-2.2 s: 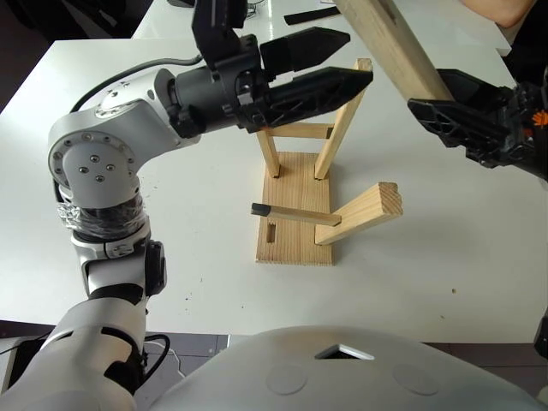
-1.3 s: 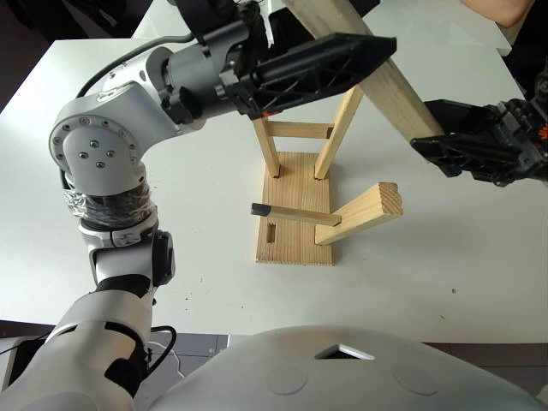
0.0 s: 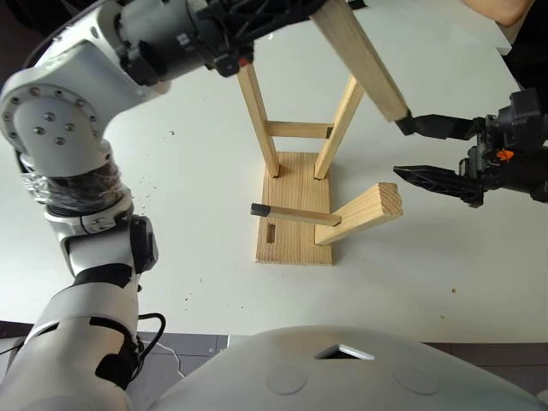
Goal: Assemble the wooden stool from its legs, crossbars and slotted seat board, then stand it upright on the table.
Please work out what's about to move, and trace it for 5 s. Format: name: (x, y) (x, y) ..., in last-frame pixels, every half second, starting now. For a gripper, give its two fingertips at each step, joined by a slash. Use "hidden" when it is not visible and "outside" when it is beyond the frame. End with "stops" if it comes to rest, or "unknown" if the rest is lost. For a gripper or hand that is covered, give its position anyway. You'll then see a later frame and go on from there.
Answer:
wooden leg with black tip: (347, 39) (205, 68) (200, 161) (214, 196) (223, 207) (234, 206) (248, 204) (264, 199) (282, 184) (288, 180) (288, 178)
wooden stool with slotted seat: (308, 176) (308, 176) (308, 176) (308, 176) (309, 176) (312, 176) (320, 178) (331, 172) (339, 158) (340, 155) (340, 154)
left gripper: (330, 0)/(347, 0) (238, 48)/(244, 78) (229, 148)/(232, 178) (241, 183)/(242, 212) (250, 194)/(251, 224) (260, 195)/(259, 223) (273, 194)/(272, 222) (288, 190)/(287, 218) (302, 175)/(304, 201) (306, 171)/(309, 197) (305, 170)/(308, 195)
right gripper: (393, 169)/(404, 122) (418, 211)/(442, 167) (419, 230)/(440, 183) (413, 234)/(431, 186) (408, 236)/(426, 186) (404, 233)/(422, 181) (407, 218)/(424, 165) (433, 170)/(450, 104) (400, 121)/(426, 64) (320, 122)/(351, 106) (326, 138)/(342, 133)

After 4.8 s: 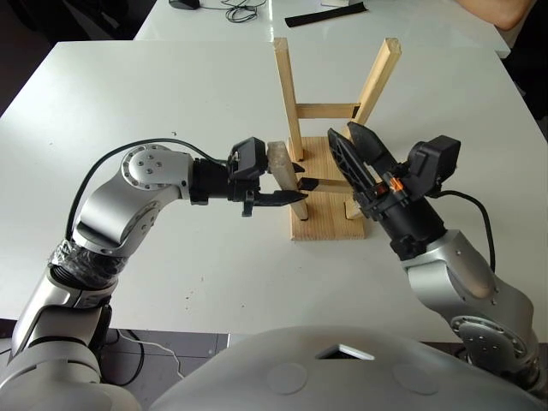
wooden leg with black tip: (288, 179) (290, 177) (291, 177) (291, 178) (290, 178) (288, 176) (284, 176) (286, 176) (270, 173) (263, 173) (269, 174)
wooden stool with slotted seat: (340, 154) (340, 154) (340, 154) (339, 154) (338, 154) (337, 152) (333, 151) (336, 151) (325, 150) stops
left gripper: (305, 170)/(308, 195) (305, 170)/(308, 194) (305, 170)/(307, 194) (305, 170)/(307, 195) (303, 171)/(305, 195) (258, 191)/(263, 217) (226, 133)/(258, 153) (211, 135)/(259, 152) (210, 138)/(257, 153) (211, 136)/(258, 151) (215, 128)/(263, 144)
right gripper: (330, 129)/(349, 122) (320, 151)/(330, 149) (314, 159)/(320, 159) (353, 117)/(360, 116) (423, 49)/(431, 47) (515, 19)/(526, 17) (476, 152)/(484, 151) (462, 140)/(494, 137) (403, 143)/(438, 137) (371, 143)/(412, 137) (382, 137)/(433, 135)

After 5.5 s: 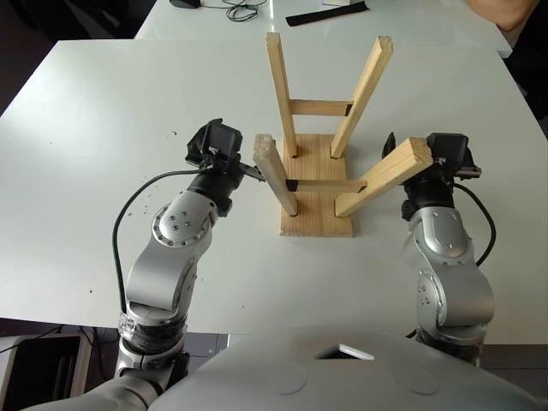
wooden leg with black tip: (275, 175) (283, 180) (283, 180) (284, 179) (287, 178) (279, 168) (253, 144) (228, 121) (218, 106) (218, 106) (235, 116)
wooden stool with slotted seat: (326, 152) (335, 156) (335, 156) (337, 157) (342, 158) (337, 156) (316, 149) (294, 141) (286, 137) (285, 137) (291, 163)
left gripper: (219, 119)/(268, 136) (226, 61)/(289, 73) (251, 7)/(324, 14) (268, 19)/(335, 35) (229, 24)/(287, 37) (202, 42)/(253, 55) (194, 79)/(238, 96) (187, 115)/(224, 137) (200, 141)/(231, 166) (223, 143)/(251, 170) (231, 154)/(257, 182)
right gripper: (392, 132)/(454, 134) (418, 79)/(491, 79) (426, 0)/(507, 0) (431, 0)/(507, 0) (484, 0)/(533, 0) (499, 27)/(532, 23) (457, 94)/(490, 82) (414, 160)/(449, 140) (388, 154)/(431, 134) (341, 147)/(375, 119) (341, 211)/(370, 176)

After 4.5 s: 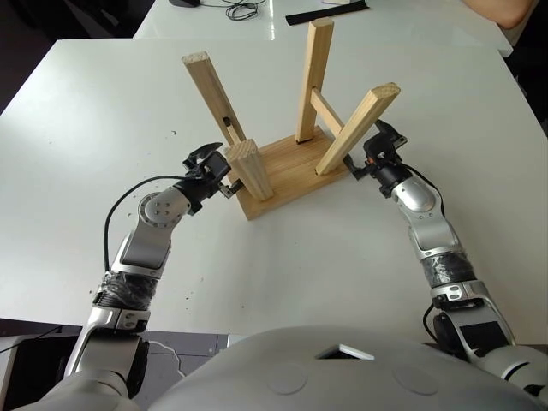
wooden leg with black tip: (218, 106) (235, 116) (241, 127) (247, 138) (247, 141) (260, 149) (268, 193) (270, 198) stops
wooden stool with slotted seat: (285, 137) (291, 163) (300, 173) (309, 183) (307, 187) (307, 177) (314, 190) (318, 196) (316, 196) (318, 197) (322, 198)
left gripper: (223, 143)/(251, 170) (231, 154)/(257, 182) (233, 177)/(249, 206) (235, 200)/(242, 229) (228, 208)/(235, 235) (216, 207)/(222, 233) (218, 208)/(228, 234) (227, 221)/(234, 247) (235, 232)/(241, 258) (245, 233)/(251, 258) (243, 238)/(249, 260)
right gripper: (341, 147)/(375, 119) (341, 211)/(370, 176) (354, 220)/(382, 195) (368, 229)/(393, 215) (371, 243)/(391, 227) (382, 233)/(407, 213) (402, 235)/(419, 206) (402, 253)/(418, 227) (387, 265)/(403, 241) (370, 272)/(386, 247) (373, 278)/(388, 258)

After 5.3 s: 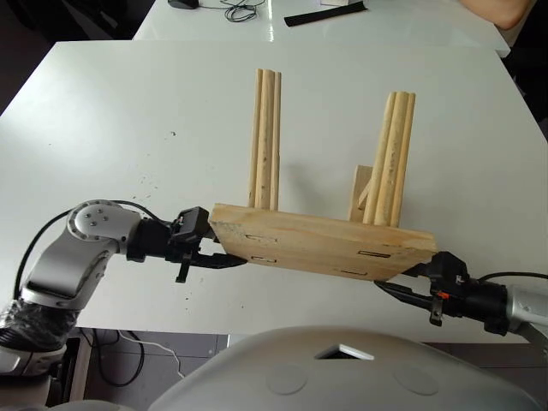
wooden leg with black tip: (267, 199) (255, 188) (253, 163) (261, 164) (262, 160) (263, 156) (265, 154) (266, 153) (269, 153) (275, 152) (268, 153)
wooden stool with slotted seat: (325, 199) (314, 199) (315, 188) (320, 175) (320, 170) (319, 166) (322, 165) (325, 165) (326, 165) (333, 165) (325, 165)
left gripper: (241, 241)/(247, 261) (214, 240)/(223, 261) (192, 243)/(200, 264) (219, 199)/(227, 206) (196, 177)/(218, 188) (174, 156)/(210, 169) (157, 112)/(203, 131) (150, 77)/(200, 100) outside (17, 216)/(50, 231) (132, 152)/(167, 164)
right gripper: (374, 282)/(390, 265) (406, 274)/(419, 255) (454, 276)/(462, 253) (456, 262)/(443, 246) (446, 223)/(451, 213) (436, 185)/(459, 180) (428, 147)/(458, 139) (442, 139)/(478, 132) (477, 161)/(523, 164) (494, 160)/(541, 166) (456, 151)/(497, 154)

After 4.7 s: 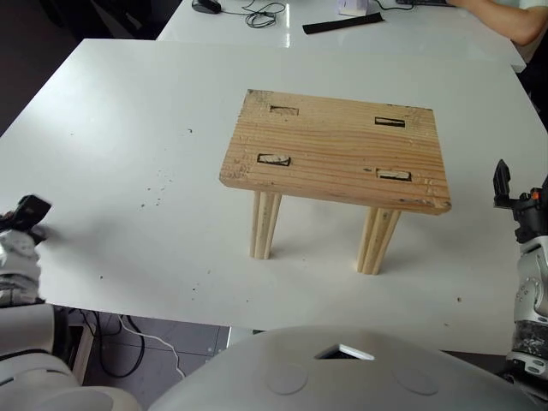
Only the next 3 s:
wooden leg with black tip: (277, 152) (262, 154) stops
wooden stool with slotted seat: (336, 165) (318, 165) (323, 165) stops
left gripper: (17, 216)/(50, 231) (208, 110)/(246, 120) (188, 133)/(231, 137) (188, 121)/(233, 126) (191, 119)/(236, 124) (196, 119)/(241, 124) (202, 118)/(246, 124)
right gripper: (501, 159)/(546, 167) (426, 145)/(463, 145) (392, 139)/(431, 137) (386, 129)/(427, 126) (383, 127)/(424, 124) (380, 127)/(422, 124) (377, 127)/(420, 124)

